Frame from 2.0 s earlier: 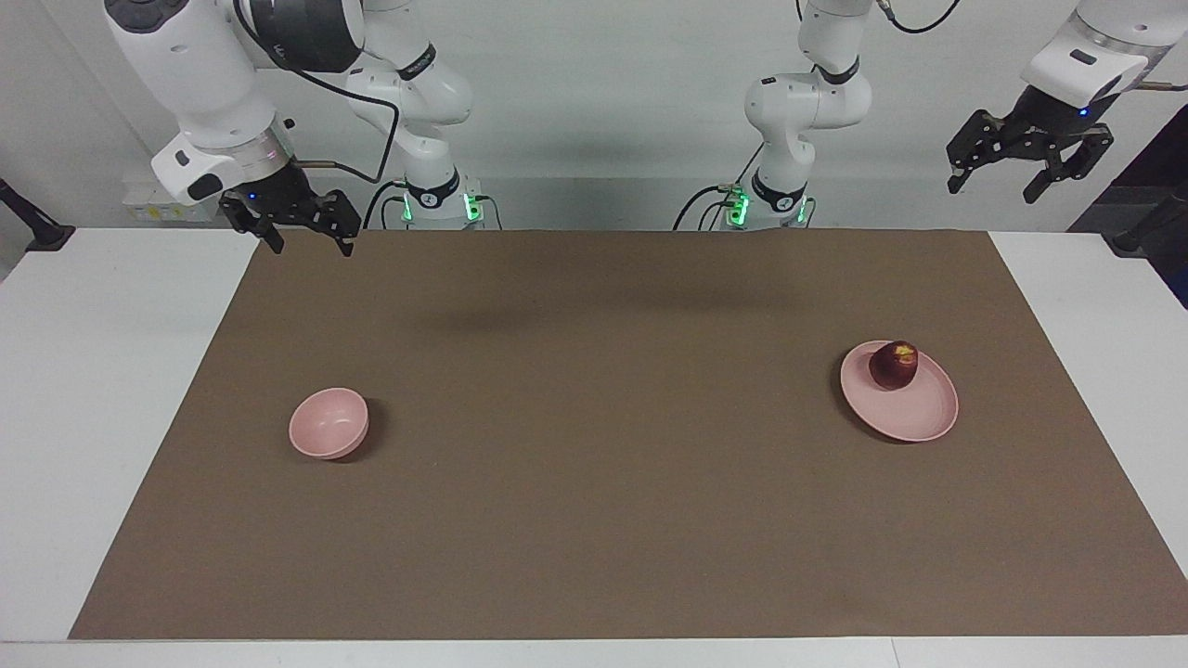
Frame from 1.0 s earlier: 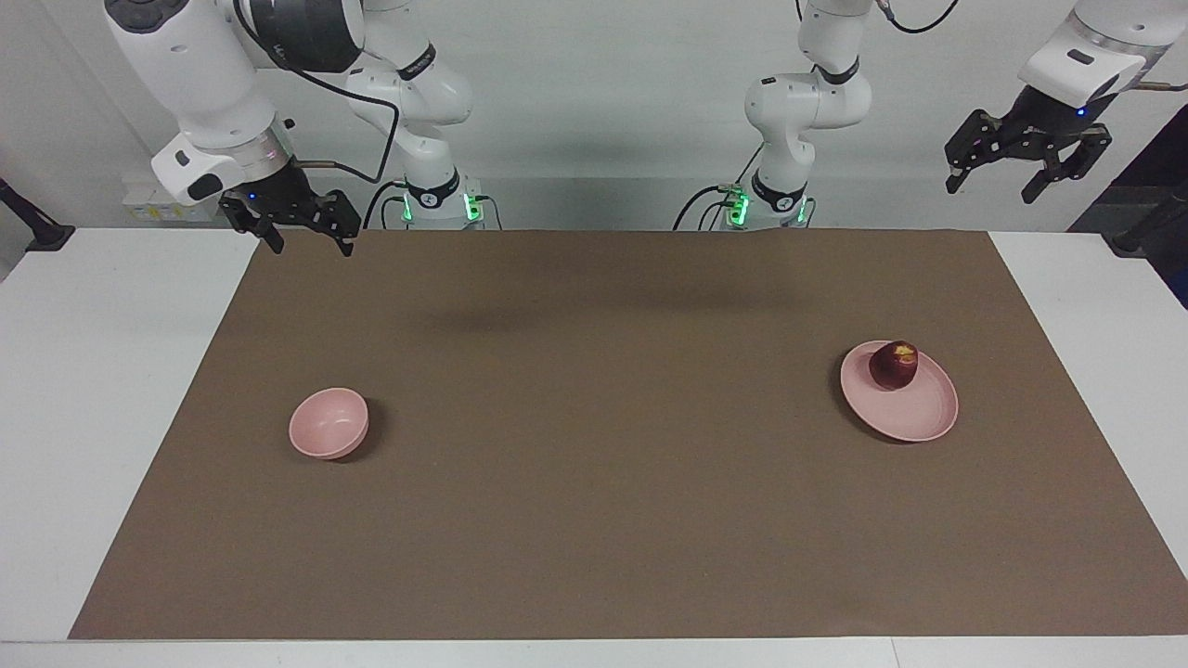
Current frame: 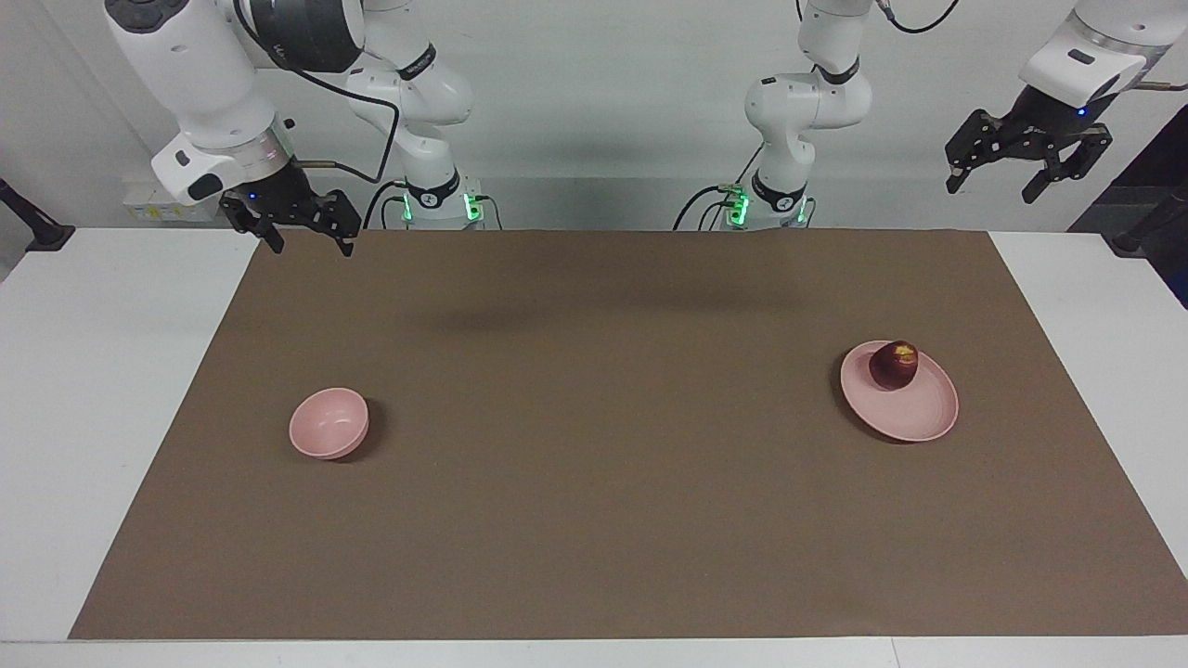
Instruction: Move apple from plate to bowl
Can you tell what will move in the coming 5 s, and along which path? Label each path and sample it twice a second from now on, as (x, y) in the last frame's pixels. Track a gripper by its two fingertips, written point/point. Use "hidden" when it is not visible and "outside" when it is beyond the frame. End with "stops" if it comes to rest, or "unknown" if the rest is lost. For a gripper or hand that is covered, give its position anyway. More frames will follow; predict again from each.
red apple: (893, 366) (893, 366) (893, 366) (893, 366) (893, 366) (893, 366) (893, 366) (894, 367) (898, 365) (854, 349) (765, 331)
robot's left gripper: (955, 188)/(1026, 196) (955, 188)/(1026, 196) (951, 188)/(1022, 197) (946, 209)/(1015, 217) (928, 279)/(991, 289) (899, 319)/(955, 329) (881, 352)/(934, 361) (877, 364)/(919, 371) (884, 366)/(923, 373) (844, 337)/(881, 346) (751, 325)/(781, 336)
robot's right gripper: (282, 247)/(347, 250) (282, 247)/(347, 250) (282, 247)/(347, 250) (282, 247)/(346, 250) (268, 249)/(332, 253) (297, 263)/(356, 269) (367, 296)/(412, 311) (447, 305)/(477, 332) (495, 313)/(512, 348) (544, 318)/(552, 358) (592, 334)/(589, 379)

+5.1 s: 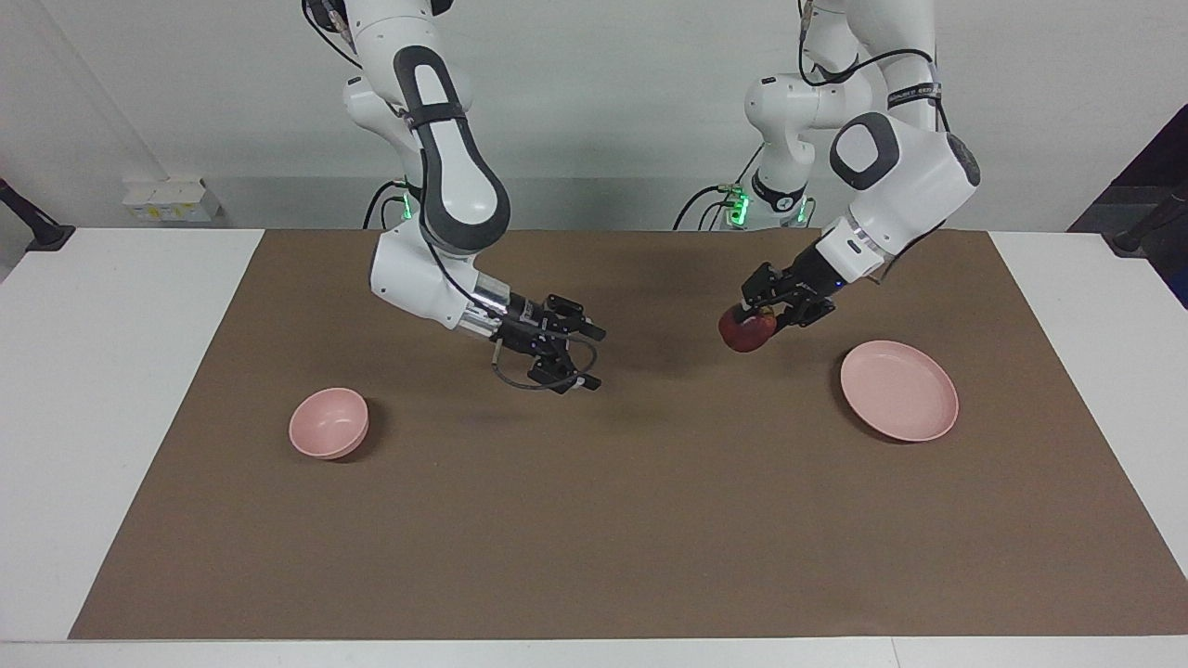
red apple: (746, 328) (698, 317) (679, 330) (662, 341) (650, 338) (650, 338) (651, 336) (649, 336) (616, 349) (530, 383) (442, 407)
robot's left gripper: (737, 321)/(766, 334) (692, 308)/(715, 324) (677, 321)/(697, 336) (658, 333)/(679, 348) (642, 330)/(664, 344) (643, 330)/(665, 344) (640, 320)/(669, 341) (681, 323)/(717, 343) (779, 335)/(827, 348) (847, 325)/(907, 334) (916, 247)/(984, 255)
robot's right gripper: (603, 338)/(599, 383) (637, 336)/(633, 380) (652, 329)/(650, 370) (653, 329)/(650, 371) (656, 326)/(654, 368) (658, 329)/(659, 362) (659, 330)/(659, 362) (658, 331)/(659, 364) (626, 344)/(631, 374) (521, 388)/(529, 415) (434, 410)/(454, 435)

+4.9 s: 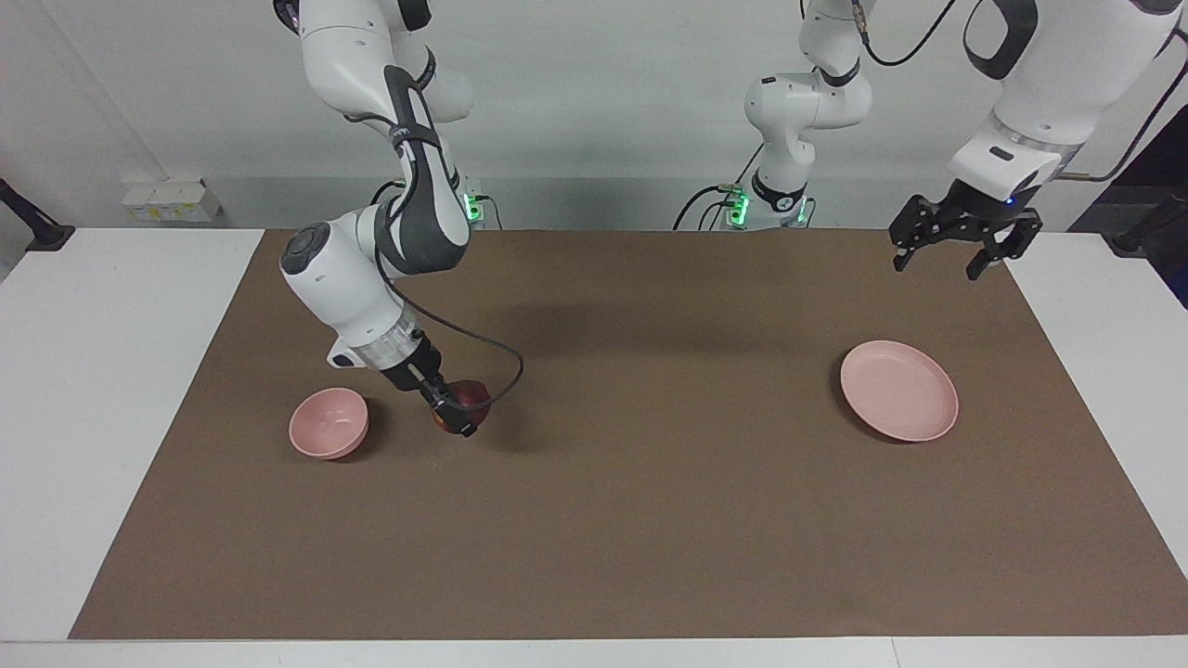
red apple: (462, 405) (376, 416) (305, 408) (332, 412) (330, 423) stops
robot's left gripper: (903, 265)/(971, 273) (931, 226)/(1000, 234) (938, 220)/(1007, 227) (941, 218)/(1010, 225) (938, 212)/(1004, 217) stops
robot's right gripper: (453, 407)/(470, 432) (363, 417)/(388, 443) (292, 407)/(315, 435) (318, 409)/(341, 436) (298, 402)/(332, 431) (269, 360)/(322, 374) (262, 269)/(322, 279) (262, 247)/(325, 254) (271, 241)/(335, 245) (267, 247)/(331, 251) (258, 257)/(324, 261)

